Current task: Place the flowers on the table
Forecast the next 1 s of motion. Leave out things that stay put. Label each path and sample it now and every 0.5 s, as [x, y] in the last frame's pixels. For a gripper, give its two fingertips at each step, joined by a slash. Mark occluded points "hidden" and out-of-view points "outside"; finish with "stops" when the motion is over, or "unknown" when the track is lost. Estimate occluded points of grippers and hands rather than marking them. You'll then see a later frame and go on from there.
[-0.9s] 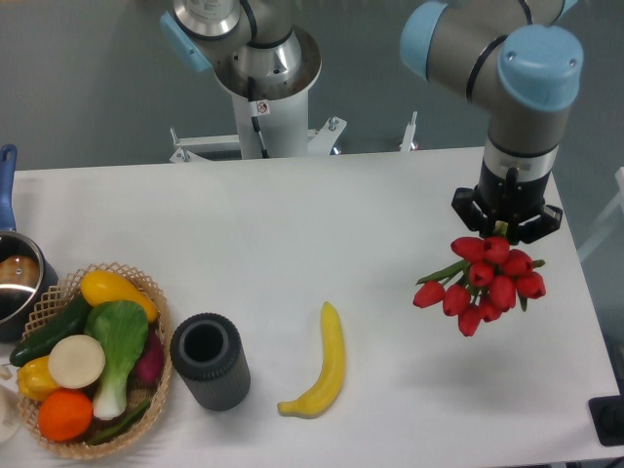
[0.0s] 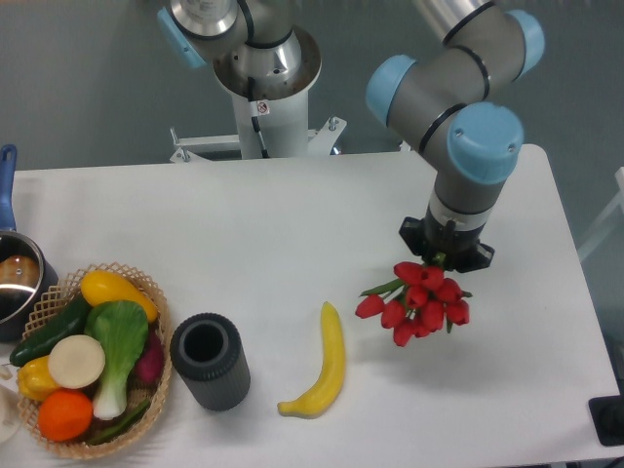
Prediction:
red tulip bouquet: [418, 298] [409, 307] [406, 321]
robot gripper: [431, 259]/[447, 263] [408, 264]/[437, 271] [412, 254]/[473, 274]

